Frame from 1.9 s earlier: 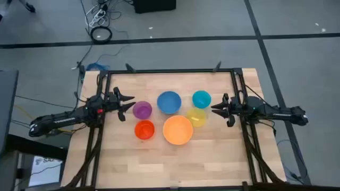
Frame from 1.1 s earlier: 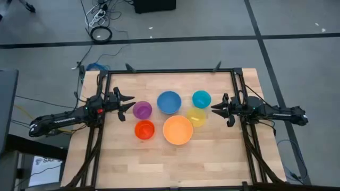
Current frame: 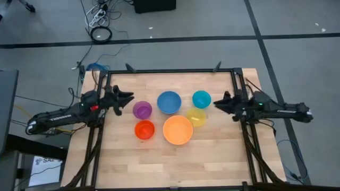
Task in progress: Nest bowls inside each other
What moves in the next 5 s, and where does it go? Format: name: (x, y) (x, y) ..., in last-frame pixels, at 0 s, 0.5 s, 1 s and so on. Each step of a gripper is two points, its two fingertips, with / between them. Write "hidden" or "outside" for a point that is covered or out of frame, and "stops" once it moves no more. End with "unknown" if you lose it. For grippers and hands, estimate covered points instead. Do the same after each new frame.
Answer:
blue bowl: (169, 102) (169, 102) (169, 102) (169, 102) (169, 102) (168, 104) (166, 106) (166, 106) (166, 105) (167, 102) (179, 112)
robot's left gripper: (134, 94)/(134, 97) (141, 83)/(143, 87) (143, 80)/(145, 84) (145, 84)/(146, 88) (139, 89)/(142, 93) stops
robot's right gripper: (215, 106)/(214, 103) (190, 106)/(191, 103) (179, 102)/(180, 100) (172, 97)/(173, 94) (181, 88)/(182, 85) (174, 90)/(177, 86) (174, 93)/(177, 88) (170, 99)/(174, 94) (170, 99)/(174, 93) (172, 99)/(174, 97) (180, 101)/(180, 101)

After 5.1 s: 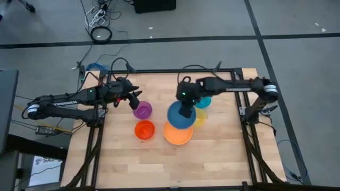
blue bowl: (182, 115) (177, 130) stops
yellow bowl: (196, 117) (196, 117) (196, 117) (198, 117) (198, 117) (198, 117) (197, 117) (196, 117) (197, 117) (198, 115) (180, 123)
robot's left gripper: (139, 88)/(142, 91) (139, 89)/(142, 92) (139, 89)/(142, 93) (138, 91)/(140, 94) (134, 104)/(136, 108) (138, 103)/(140, 107) (140, 102)/(142, 106) (140, 102)/(142, 105) (141, 101)/(143, 105) (142, 100)/(143, 104) (143, 98)/(145, 102)
robot's right gripper: (182, 105)/(182, 105) (178, 118)/(178, 118) (178, 122)/(180, 117) (187, 111)/(190, 106) (206, 107)/(210, 102) (210, 114)/(214, 109) (204, 115)/(208, 111) (202, 117)/(206, 114) (202, 115)/(202, 115) (202, 109)/(202, 109) (183, 117)/(183, 117)

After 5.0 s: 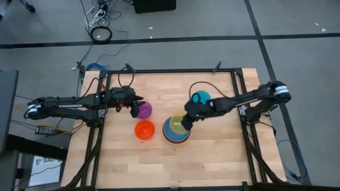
yellow bowl: (180, 123) (178, 128) (177, 129) (177, 129) (177, 129) (177, 129) (177, 129) (177, 129) hidden hidden hidden
teal bowl: (201, 99) (201, 99) (201, 99) (201, 99) (200, 101) (191, 107) (182, 114) (180, 127) (178, 129) stops
robot's left gripper: (143, 98)/(145, 102) (143, 98)/(145, 102) (143, 98)/(145, 102) (143, 98)/(145, 102) (143, 98)/(145, 102) (143, 98)/(145, 102) (144, 97)/(146, 101) (144, 97)/(146, 101) (144, 97)/(146, 101) (133, 121)/(134, 125) (134, 122)/(137, 124)
robot's right gripper: (183, 117)/(183, 117) (182, 122)/(183, 119) (196, 103)/(200, 99) (205, 93)/(210, 90) (202, 97)/(206, 94) (205, 88)/(205, 88) (185, 106)/(185, 106) (182, 122)/(182, 122) (181, 122)/(183, 119) (187, 107)/(190, 104) (189, 104)/(192, 100)

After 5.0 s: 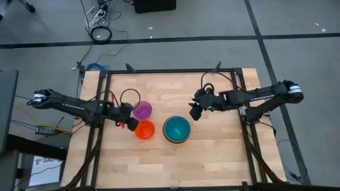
red bowl: (144, 129) (144, 129) (147, 134) (160, 129) (171, 126) (176, 128) stops
purple bowl: (142, 110) (142, 110) (142, 110) (142, 110) (142, 110) (142, 110) (142, 110) (142, 110) (142, 112) (164, 114) (174, 122)
robot's left gripper: (134, 122)/(137, 124) (136, 124)/(139, 127) (145, 129)/(145, 129) (161, 120)/(161, 120) (168, 118)/(168, 118) (169, 119)/(170, 122) (155, 111)/(157, 115) (142, 116)/(141, 120) (143, 121)/(143, 122) (166, 121)/(166, 121) (174, 131)/(174, 133)
robot's right gripper: (189, 104)/(192, 100) (189, 104)/(192, 100) (189, 103)/(192, 100) (190, 102)/(193, 98) (190, 102)/(193, 98) (190, 102)/(193, 98) (191, 102)/(194, 98) (191, 102)/(194, 98) (191, 102)/(194, 98) (193, 96)/(197, 92) (197, 94)/(201, 90)

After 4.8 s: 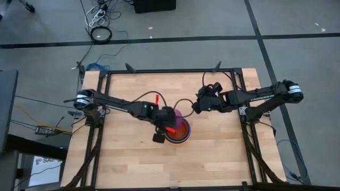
purple bowl: (172, 119) (177, 128) stops
robot's left gripper: (170, 129)/(170, 129) (175, 131)/(175, 134) (178, 134)/(178, 137) (177, 136)/(177, 140) (178, 135)/(178, 139) (172, 134)/(172, 137) (174, 123)/(174, 126) (154, 101)/(154, 106) (123, 101)/(120, 108) (111, 101)/(108, 107) (118, 104)/(117, 109)
robot's right gripper: (196, 94)/(200, 91) (197, 94)/(201, 90) (197, 94)/(200, 90) (196, 94)/(199, 90) (196, 94)/(199, 90) (196, 94)/(199, 91) (195, 95)/(198, 91) (187, 114)/(186, 108) (218, 106)/(216, 99) (228, 100)/(227, 93) (225, 98)/(224, 91)

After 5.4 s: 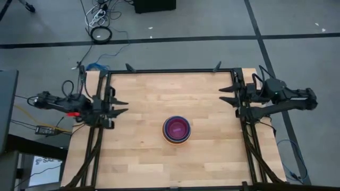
robot's left gripper: (128, 104)/(128, 109) (131, 89)/(133, 94) (132, 93)/(133, 97) (134, 101)/(134, 105) (130, 98)/(131, 103) (123, 97)/(124, 101) (131, 104)/(132, 108) (133, 111)/(133, 116) stops
robot's right gripper: (220, 97)/(219, 91) (218, 98)/(218, 91) (218, 102)/(217, 96) (217, 106)/(216, 101) (212, 110)/(212, 105) (215, 105)/(216, 100) (213, 108)/(213, 103) (211, 110)/(211, 105) (211, 106)/(212, 101) stops

